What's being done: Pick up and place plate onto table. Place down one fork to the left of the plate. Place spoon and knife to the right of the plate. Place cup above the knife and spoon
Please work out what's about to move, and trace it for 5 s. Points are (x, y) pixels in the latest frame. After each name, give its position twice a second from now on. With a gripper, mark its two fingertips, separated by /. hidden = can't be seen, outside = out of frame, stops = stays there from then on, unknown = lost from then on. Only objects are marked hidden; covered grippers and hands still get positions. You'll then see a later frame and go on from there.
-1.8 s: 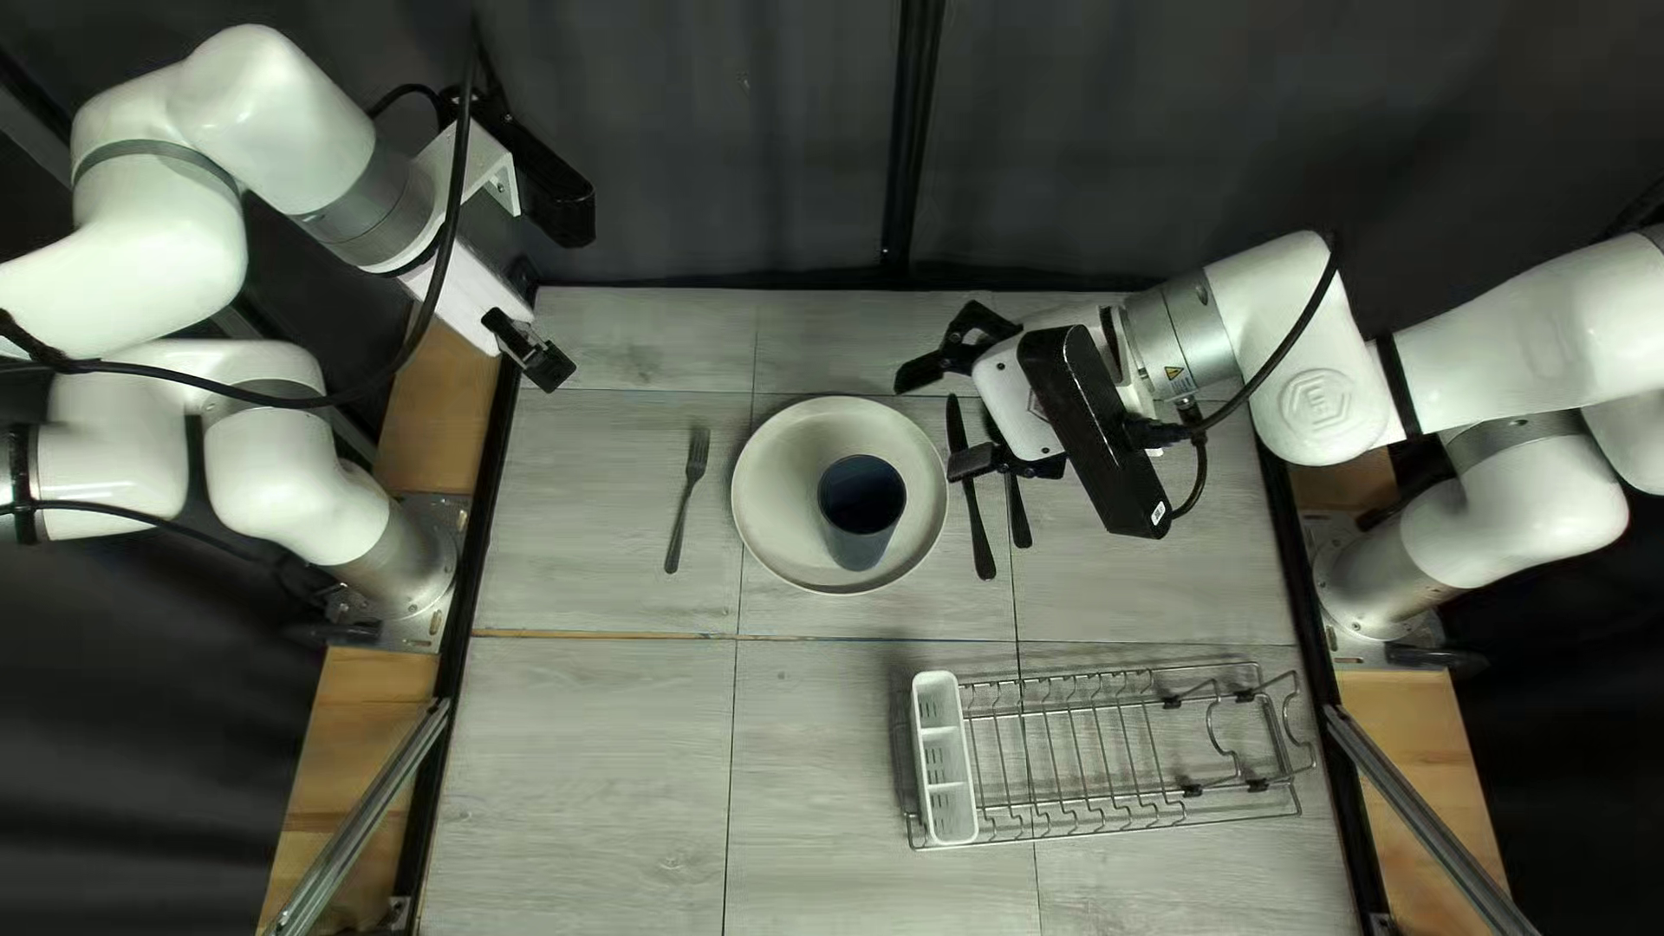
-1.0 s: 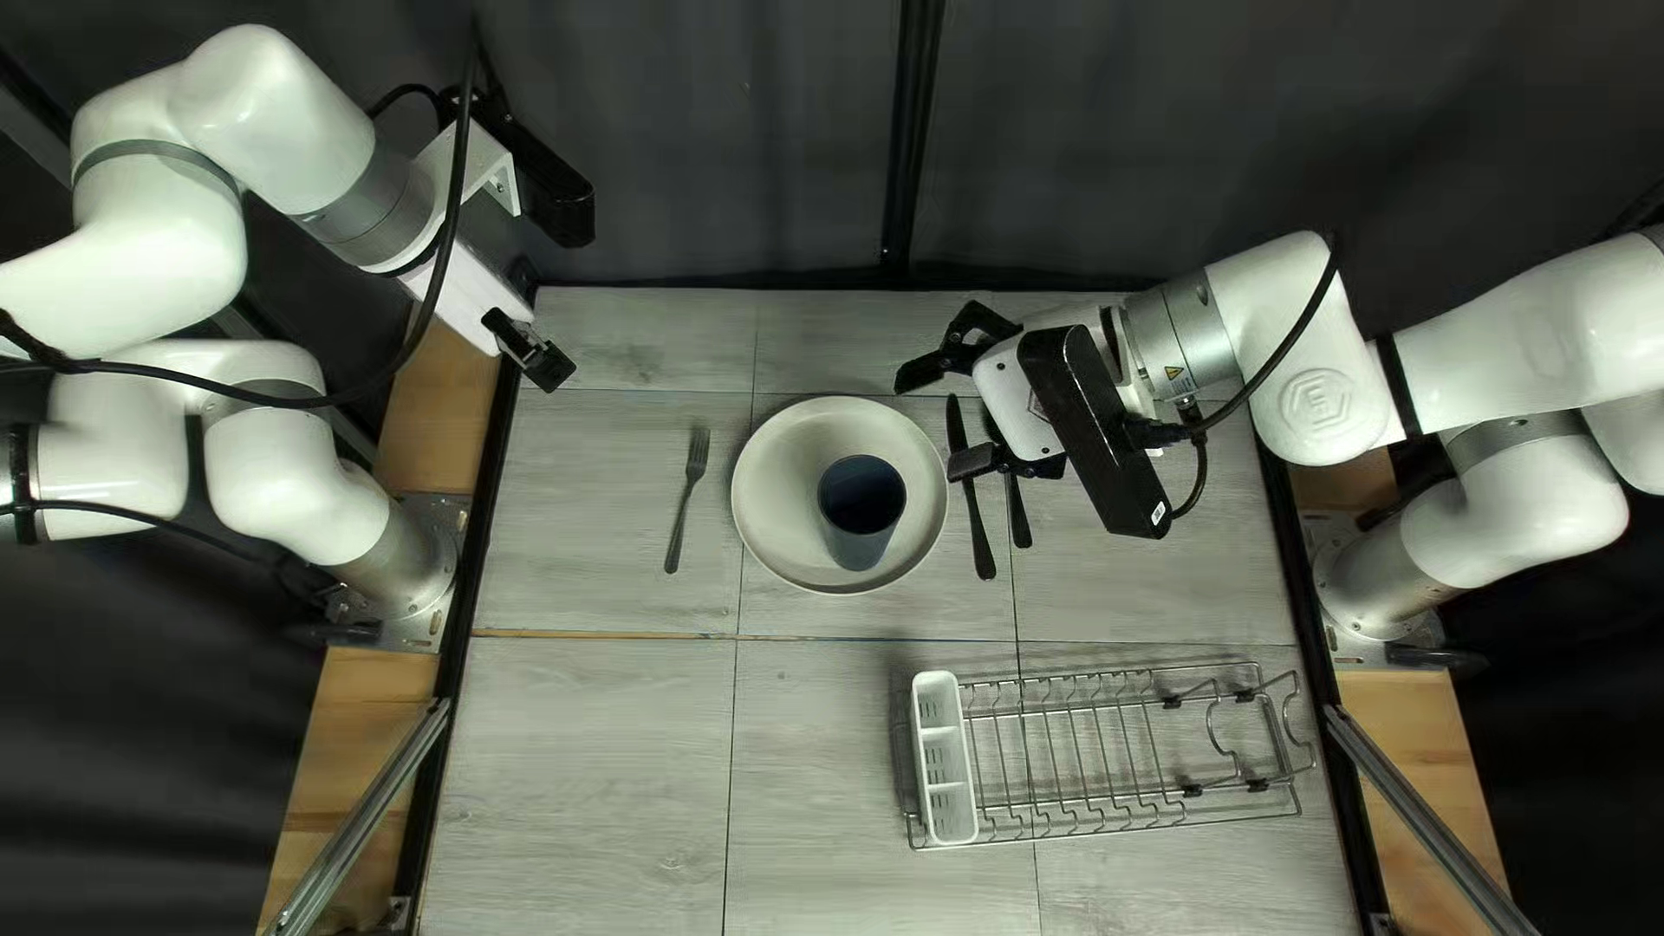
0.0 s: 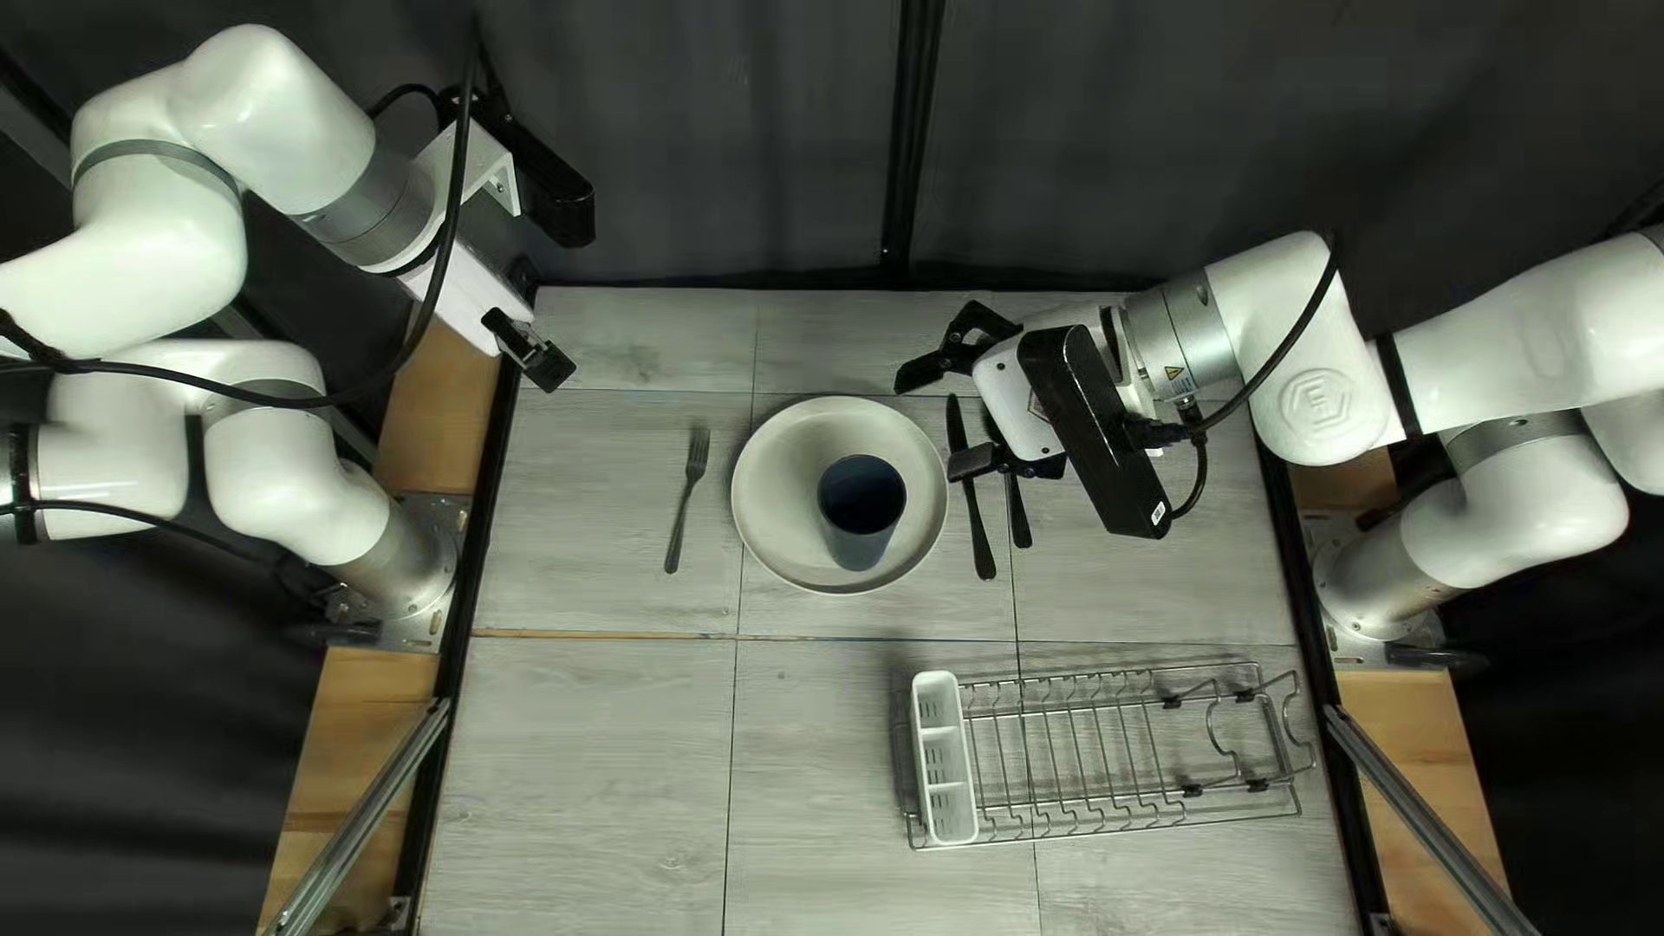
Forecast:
robot's right gripper: (959, 468)/(910, 388) (959, 468)/(910, 388) (959, 468)/(910, 388) (959, 468)/(910, 388) (961, 469)/(913, 388) (961, 469)/(913, 388) (963, 471)/(914, 388) (966, 472)/(919, 387) (969, 472)/(922, 387) (1021, 546)/(979, 481) (1026, 546)/(985, 479)

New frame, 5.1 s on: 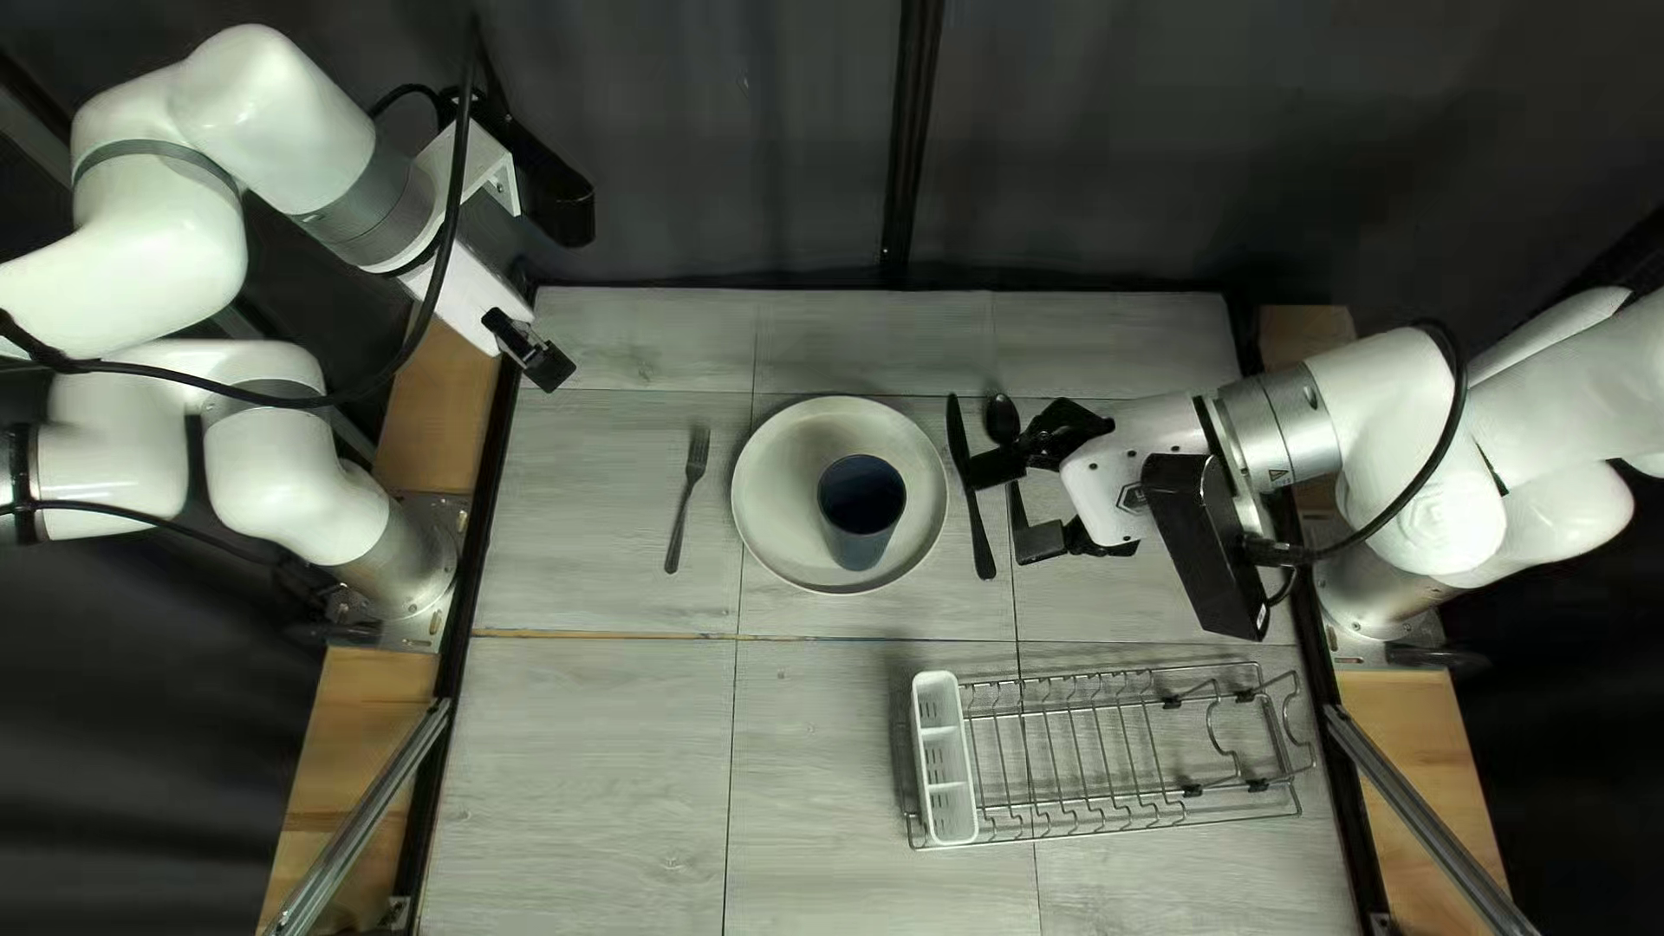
robot's right gripper: (1026, 546)/(985, 479) (1026, 546)/(985, 479) (978, 497)/(930, 450) (1007, 457)/(954, 421) (1007, 483)/(945, 454) (1008, 483)/(945, 454) (1014, 491)/(948, 464) stops

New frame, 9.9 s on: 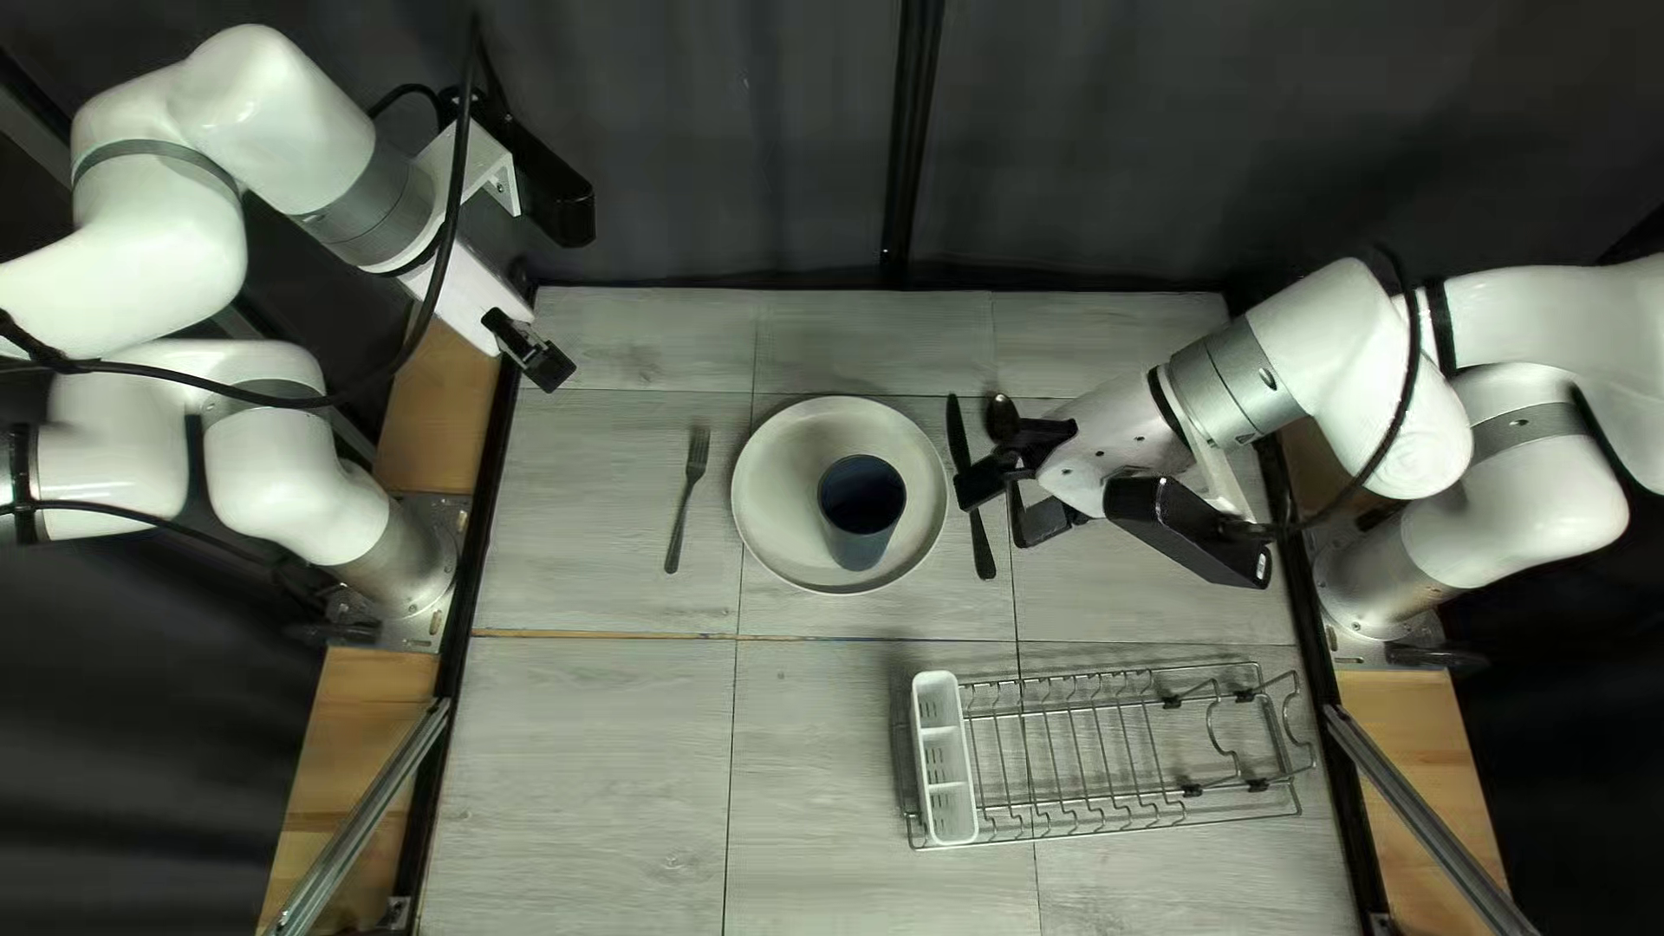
dark blue cup: (861, 510) (861, 510) (861, 510) (861, 510) (861, 510) (861, 510) (861, 510) (861, 510) (887, 486) (934, 445) (987, 412)
robot's right gripper: (1031, 523)/(969, 492) (1033, 528)/(972, 497) (1036, 549)/(975, 520) (1032, 555)/(968, 528) (1077, 595)/(978, 581) (1066, 577)/(961, 556) (985, 505)/(892, 491) (948, 508)/(878, 498) (899, 501)/(899, 501) (951, 460)/(951, 460) (1071, 389)/(1071, 389)

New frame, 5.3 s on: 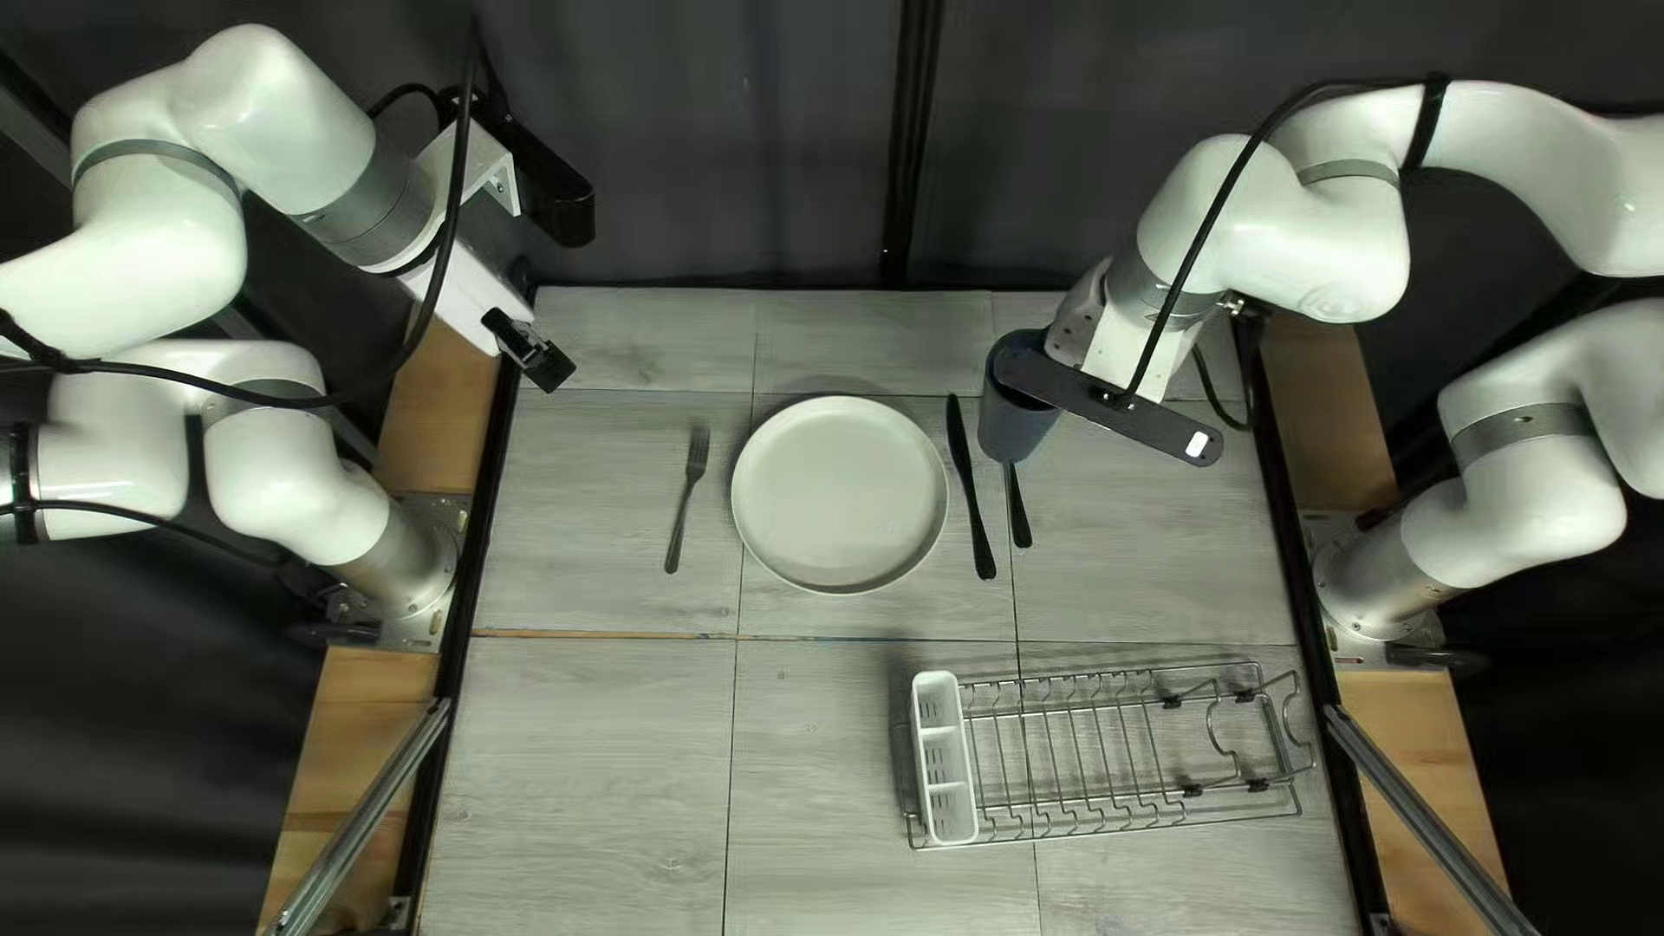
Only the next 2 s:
dark blue cup: (1022, 393) (995, 337) (986, 316) (977, 297) (975, 307)
robot's right gripper: (1072, 385)/(1072, 385) (1037, 316)/(1037, 316) (1024, 267)/(1024, 267) (1017, 267)/(1017, 267) (1016, 282)/(1013, 281)

